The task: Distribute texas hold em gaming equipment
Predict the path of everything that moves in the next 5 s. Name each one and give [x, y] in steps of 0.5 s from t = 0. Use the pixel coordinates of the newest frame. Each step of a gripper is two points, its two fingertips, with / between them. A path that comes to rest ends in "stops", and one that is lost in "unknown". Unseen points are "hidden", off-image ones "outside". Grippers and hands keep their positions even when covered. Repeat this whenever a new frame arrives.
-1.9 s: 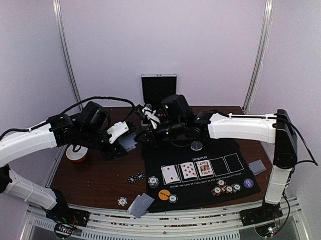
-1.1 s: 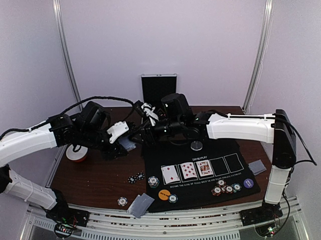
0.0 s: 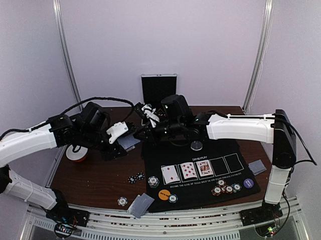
blue-backed playing card: [129, 140] [131, 138] [148, 125] [173, 111] [189, 131] [206, 150] [219, 166] stops
right gripper: [133, 135]/[135, 137] [136, 133]/[137, 135] [155, 123]/[155, 125] [181, 111]/[181, 114] [196, 131]/[196, 134] [211, 152]/[211, 155] [223, 167]/[223, 172] [221, 167]/[223, 173] [208, 137]/[212, 145] [158, 130]/[162, 135] [131, 135]/[134, 140]

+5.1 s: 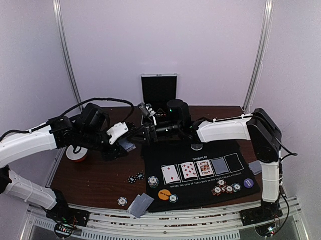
blue-backed card deck: [127, 143] [128, 146] [129, 150] stops
blue-backed playing card: [127, 143] [128, 145] [129, 149] stops
left gripper: [131, 135]/[126, 152] [132, 137]/[127, 154] [134, 140]/[129, 159] [134, 141]/[129, 160] [135, 142]/[129, 160] [135, 142]/[129, 160] [135, 143]/[129, 160] [135, 142]/[130, 160] [136, 141]/[130, 159] [136, 142]/[130, 159] [136, 144]/[129, 159]
right gripper: [126, 137]/[130, 142] [125, 142]/[128, 149] [126, 142]/[127, 148] [127, 143]/[128, 148] [128, 143]/[129, 148] [129, 144]/[130, 148] [129, 144]/[131, 149] [130, 143]/[132, 148] [131, 143]/[132, 147] [131, 144]/[132, 149] [131, 146]/[133, 151]

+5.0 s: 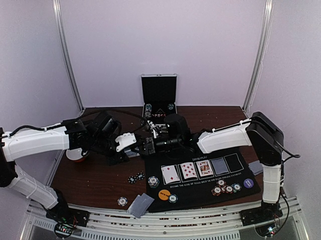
blue-backed card deck: [131, 151] [131, 150] [130, 148] [130, 146] [130, 146] [130, 146] [130, 146] [130, 146] [130, 146] [128, 144] [124, 141]
blue-backed playing card: [131, 150] [131, 149] [130, 147] [130, 145] [130, 145] [130, 145] [130, 145] [131, 145] [133, 143] [139, 134] [173, 130]
left gripper: [136, 144]/[129, 159] [136, 143]/[128, 158] [136, 141]/[128, 156] [135, 140]/[128, 154] [135, 140]/[128, 154] [135, 140]/[128, 155] [135, 139]/[128, 154] [135, 139]/[127, 154] [135, 139]/[127, 155] [133, 136]/[126, 152] [128, 133]/[123, 150]
right gripper: [131, 146]/[133, 151] [132, 146]/[134, 150] [130, 144]/[132, 148] [129, 142]/[131, 145] [132, 142]/[134, 146] [135, 143]/[136, 146] [136, 142]/[137, 145] [137, 141]/[138, 144] [140, 140]/[141, 142] [147, 132]/[148, 134] [179, 131]/[180, 134]

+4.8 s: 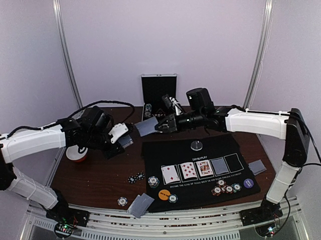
blue-backed card deck: [124, 141] [122, 141] [122, 142] [121, 143] [119, 145] [114, 154] [111, 157] [110, 158] [110, 159] [107, 161] [106, 161]
blue-backed playing card: [147, 127] [230, 137] [233, 150] [236, 162] stops
left gripper: [128, 134]/[124, 150] [126, 133]/[122, 150] [126, 133]/[122, 150] [126, 134]/[122, 151] [124, 136]/[120, 153] [119, 145]/[115, 160] [116, 148]/[111, 161] [115, 151]/[111, 163] [115, 151]/[110, 160] [110, 147]/[106, 155] [105, 140]/[101, 147]
right gripper: [155, 127]/[156, 129] [233, 142]/[234, 145] [234, 152]/[235, 155] [234, 162]/[235, 166] [234, 163]/[235, 167] [235, 164]/[236, 168] [236, 162]/[238, 169] [238, 157]/[240, 167] [240, 149]/[243, 160] [240, 144]/[244, 157] [239, 142]/[244, 150]

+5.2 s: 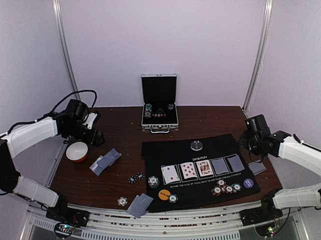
left gripper: [103, 137]/[100, 145] [102, 139]/[98, 146] [102, 139]/[98, 146] [102, 139]/[98, 146] [102, 139]/[98, 146] [102, 138]/[98, 145] [101, 134]/[98, 143] [89, 126]/[90, 138] [90, 132]/[90, 144] [89, 137]/[89, 148] [89, 137]/[89, 148]
right gripper: [239, 142]/[243, 147] [242, 155]/[253, 161] [236, 158]/[249, 163] [235, 155]/[248, 160] [238, 156]/[251, 161] [237, 157]/[251, 162] [239, 140]/[251, 146] [244, 126]/[242, 140] [243, 135]/[241, 150] [239, 128]/[239, 144] [239, 130]/[239, 145]

